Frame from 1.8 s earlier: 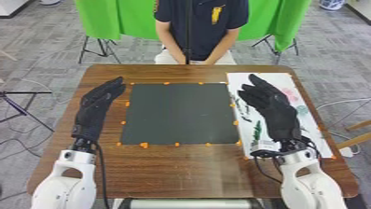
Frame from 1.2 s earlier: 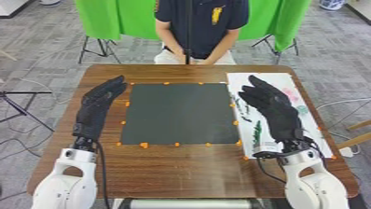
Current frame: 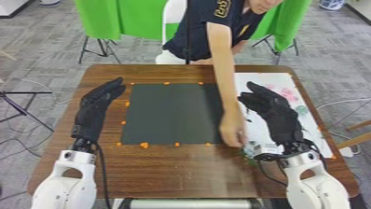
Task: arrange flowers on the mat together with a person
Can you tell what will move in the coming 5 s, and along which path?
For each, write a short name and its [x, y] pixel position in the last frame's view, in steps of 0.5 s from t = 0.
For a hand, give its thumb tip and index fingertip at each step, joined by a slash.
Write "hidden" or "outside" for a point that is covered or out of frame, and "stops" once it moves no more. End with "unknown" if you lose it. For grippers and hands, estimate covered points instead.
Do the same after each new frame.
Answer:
green leafy sprig: [249, 153] [153, 120] [146, 129] stops
thin branching sprig with buds: hidden hidden hidden hidden hidden hidden [305, 139] [305, 139] [305, 139] [305, 139] [299, 132]
right robot hand: [272, 102]/[249, 83] [271, 102]/[248, 82] [271, 102]/[248, 82] [271, 101]/[247, 82] [270, 100]/[247, 81] [279, 96]/[261, 79] [300, 91]/[299, 80] [302, 120]/[315, 109] [302, 134]/[317, 126] [304, 136]/[315, 132] [299, 131]/[306, 129]
human hand on the left: [244, 139]/[240, 147] [157, 114]/[150, 118] [150, 126]/[141, 128] [170, 98]/[164, 102] [190, 70]/[186, 75] [199, 55]/[198, 60] [194, 57]/[193, 64] stops

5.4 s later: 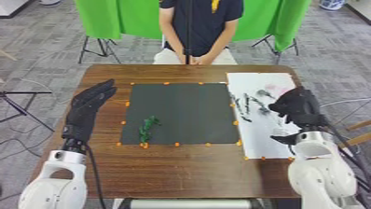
thin branching sprig with buds: [269, 106] [222, 102] [189, 106] [179, 114] [175, 122] [173, 128] stops
left robot hand: [101, 96]/[113, 80] [98, 97]/[110, 82] stops
right robot hand: [269, 106]/[276, 104] [223, 104]/[230, 101] [191, 108]/[198, 104] [179, 114]/[186, 110] [172, 120]/[180, 115] [169, 119]/[179, 113] [177, 122]/[186, 115] [185, 138]/[189, 130] [183, 137]/[188, 128] [181, 140]/[187, 131] [227, 112]/[225, 105]

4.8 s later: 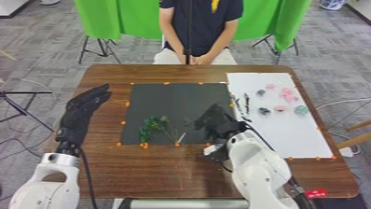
dark green forked stem: [242, 108] [242, 108] [242, 108] [229, 115] [215, 123] [208, 127] stops
right robot hand: [194, 124]/[201, 118] [275, 94]/[261, 86] [300, 109]/[288, 87] [301, 110]/[289, 87] [303, 110]/[289, 88] [302, 110]/[289, 88] [300, 110]/[287, 88] [282, 101]/[281, 89] [269, 101]/[282, 93] [263, 109]/[280, 100] [259, 112]/[270, 104]
human hand on the left: [194, 59]/[193, 64] [197, 56]/[194, 63] [223, 44]/[224, 49] [217, 72]/[216, 77] [211, 101]/[208, 105] [219, 96]/[216, 100] [250, 41]/[250, 46] [207, 54]/[207, 60] [189, 60]/[190, 65] stops
human hand on the right: [195, 59]/[192, 64] [197, 59]/[193, 64] [197, 62]/[192, 65] [198, 62]/[194, 65] [199, 62]/[195, 65] [200, 62]/[196, 66] [202, 63]/[197, 66] [196, 60]/[193, 65] stops

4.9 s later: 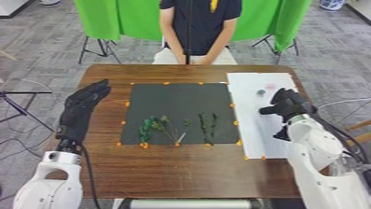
dark blue flower: [264, 111] [264, 111] hidden hidden hidden hidden hidden [140, 121] stops
left robot hand: [95, 96]/[108, 80] [94, 95]/[107, 80] [91, 96]/[104, 80] [82, 100]/[95, 84] [69, 108]/[81, 91] [59, 114]/[71, 97] [63, 113]/[74, 96] [65, 109]/[77, 92] [63, 110]/[75, 93] [67, 113]/[81, 95] [84, 107]/[98, 91]
right robot hand: [260, 111]/[271, 103] [257, 114]/[266, 107] [259, 115]/[265, 109] [229, 112]/[232, 105] [179, 105]/[177, 97] [138, 103]/[134, 94] [136, 118]/[132, 109] [136, 120]/[130, 106] [145, 94]/[146, 83] [249, 64]/[236, 54] [296, 102]/[283, 82]
human hand on the left: [189, 60]/[190, 65] [189, 60]/[190, 65] [189, 60]/[190, 65] [189, 60]/[190, 65] [189, 60]/[190, 65] [189, 60]/[190, 65] [189, 60]/[190, 65] [189, 60]/[190, 65] [189, 60]/[190, 65] [189, 60]/[190, 65] [208, 51]/[206, 59]

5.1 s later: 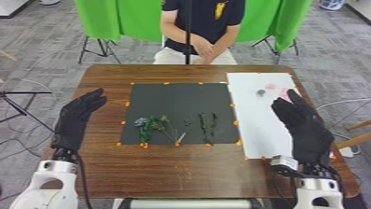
pink flower: hidden hidden hidden [191, 109] [158, 107] [151, 107] stops
left robot hand: [88, 105]/[102, 89] [89, 103]/[103, 87] [87, 102]/[102, 86] [86, 102]/[101, 85] [85, 102]/[100, 85] [85, 101]/[99, 85] [84, 101]/[99, 84] [82, 101]/[97, 85] [81, 101]/[95, 85] stops
right robot hand: [302, 113]/[289, 91] [302, 113]/[289, 91] [302, 114]/[289, 92] [302, 115]/[289, 93] [301, 115]/[287, 93] [300, 115]/[286, 93] [299, 114]/[286, 93] [304, 102]/[300, 87] [307, 94]/[311, 84] [300, 102]/[307, 93] [296, 108]/[303, 99]
human hand on the left: [213, 49]/[210, 57] [264, 74]/[264, 81] [251, 105]/[246, 110] [194, 107]/[189, 110] [161, 105]/[155, 108] [197, 75]/[193, 80] [250, 38]/[248, 45] [216, 50]/[216, 56] [189, 60]/[190, 65] stops

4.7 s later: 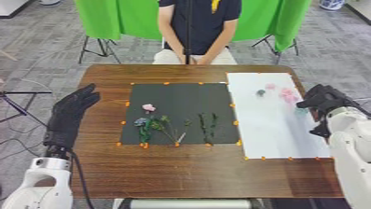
pale teal flower: [301, 110] [300, 110] [300, 111] [289, 103] [231, 72] [163, 88] hidden hidden hidden hidden [162, 122]
left robot hand: [80, 101]/[94, 85] [78, 101]/[92, 85] [75, 101]/[89, 85] [69, 103]/[82, 86] [54, 109]/[65, 92] [58, 111]/[70, 93] [61, 110]/[73, 93] [64, 109]/[76, 92] [65, 109]/[77, 92] [67, 107]/[79, 90] [69, 105]/[81, 88]
right robot hand: [297, 105]/[305, 96] [295, 109]/[302, 101] [294, 113]/[300, 105] [283, 108]/[287, 100] [228, 75]/[230, 67] [163, 94]/[161, 85] [161, 107]/[158, 98] [159, 120]/[155, 112] [158, 122]/[152, 111] [176, 94]/[175, 84] [198, 59]/[203, 51]

